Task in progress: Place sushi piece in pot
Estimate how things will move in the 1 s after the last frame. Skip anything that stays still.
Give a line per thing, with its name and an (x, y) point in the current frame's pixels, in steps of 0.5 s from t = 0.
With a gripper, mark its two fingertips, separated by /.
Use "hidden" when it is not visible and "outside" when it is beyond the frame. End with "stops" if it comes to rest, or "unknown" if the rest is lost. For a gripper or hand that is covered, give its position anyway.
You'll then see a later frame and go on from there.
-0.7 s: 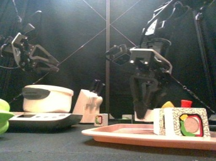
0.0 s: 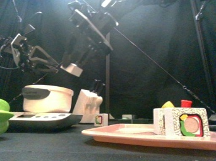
white sushi piece: (72, 70) (54, 82) hidden
robot's right gripper: (66, 60)/(78, 66) (44, 73)/(59, 79) (43, 75)/(60, 81)

